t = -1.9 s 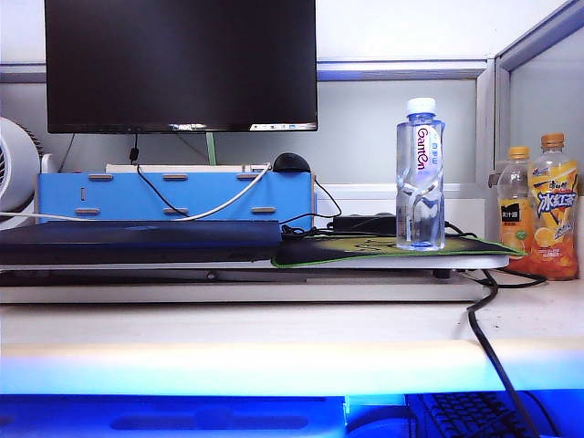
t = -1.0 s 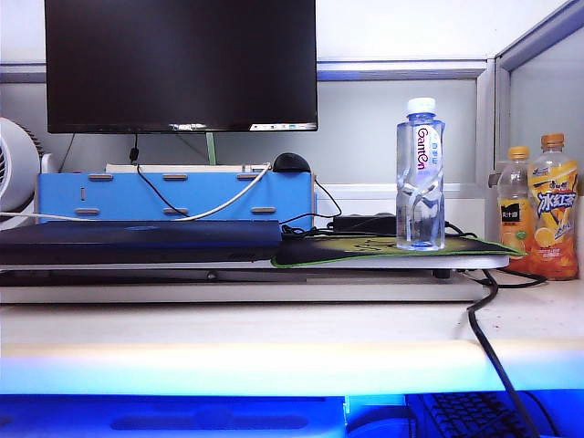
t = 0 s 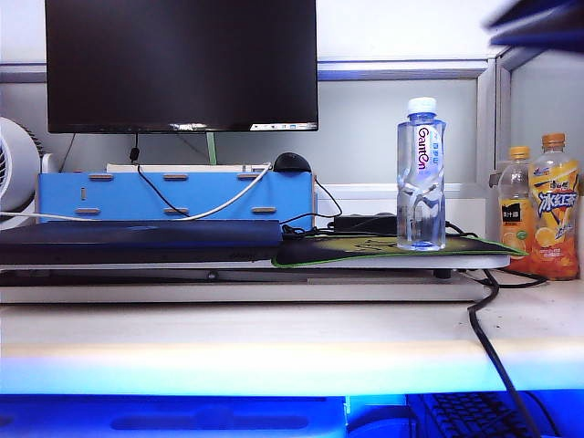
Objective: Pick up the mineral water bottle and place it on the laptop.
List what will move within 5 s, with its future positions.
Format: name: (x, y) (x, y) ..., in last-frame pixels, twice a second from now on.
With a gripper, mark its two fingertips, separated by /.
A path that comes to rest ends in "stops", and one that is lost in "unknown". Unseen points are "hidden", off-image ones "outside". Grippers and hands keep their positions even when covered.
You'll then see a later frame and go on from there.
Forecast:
clear mineral water bottle: (421, 175) (421, 175) (420, 175) (418, 174) (419, 173) (353, 96) (271, 78) (206, 127) (189, 127) (185, 143) (189, 156)
robot's right gripper: (492, 26)/(496, 36) (423, 124)/(488, 120) (397, 172)/(459, 158) (375, 174)/(433, 158) (389, 178)/(436, 164) (372, 146)/(396, 141) (264, 45)/(285, 54) (174, 119)/(198, 123) (172, 126)/(197, 125) (163, 154)/(188, 152) (143, 144)/(203, 141)

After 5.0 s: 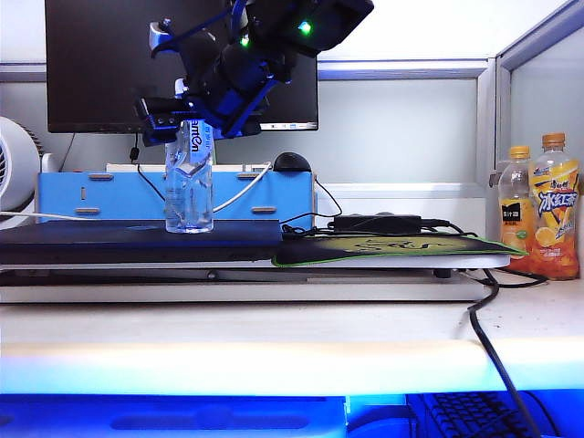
robot's right gripper: (143, 144)/(203, 140) (190, 25)/(249, 21) outside outside outside outside outside outside stops

